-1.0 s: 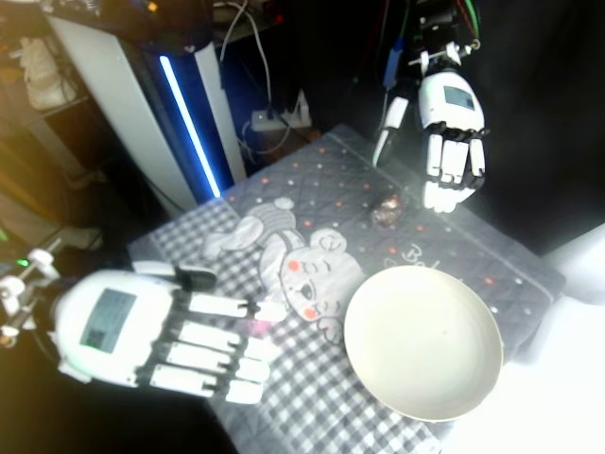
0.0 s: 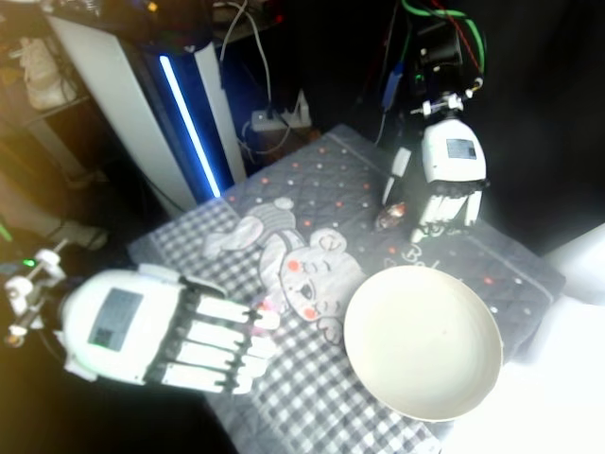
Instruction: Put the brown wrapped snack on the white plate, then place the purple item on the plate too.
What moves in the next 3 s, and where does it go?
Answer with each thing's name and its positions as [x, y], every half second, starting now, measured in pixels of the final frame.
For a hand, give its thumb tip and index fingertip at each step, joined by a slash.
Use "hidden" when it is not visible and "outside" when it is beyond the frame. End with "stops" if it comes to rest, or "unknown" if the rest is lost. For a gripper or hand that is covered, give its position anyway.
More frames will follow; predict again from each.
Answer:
brown wrapped snack: [390, 217] [408, 227] [427, 300] stops
left robot hand: [227, 296]/[279, 321] [231, 300]/[282, 322] [233, 303]/[282, 325] [246, 303]/[291, 306] [261, 305]/[299, 299] [276, 308]/[305, 299] [376, 310]/[406, 300]
right robot hand: [384, 203]/[415, 239] [407, 212]/[425, 241] [406, 260]/[470, 311] [376, 217]/[433, 269] [361, 188]/[416, 238] [356, 169]/[412, 214] [352, 169]/[404, 214]

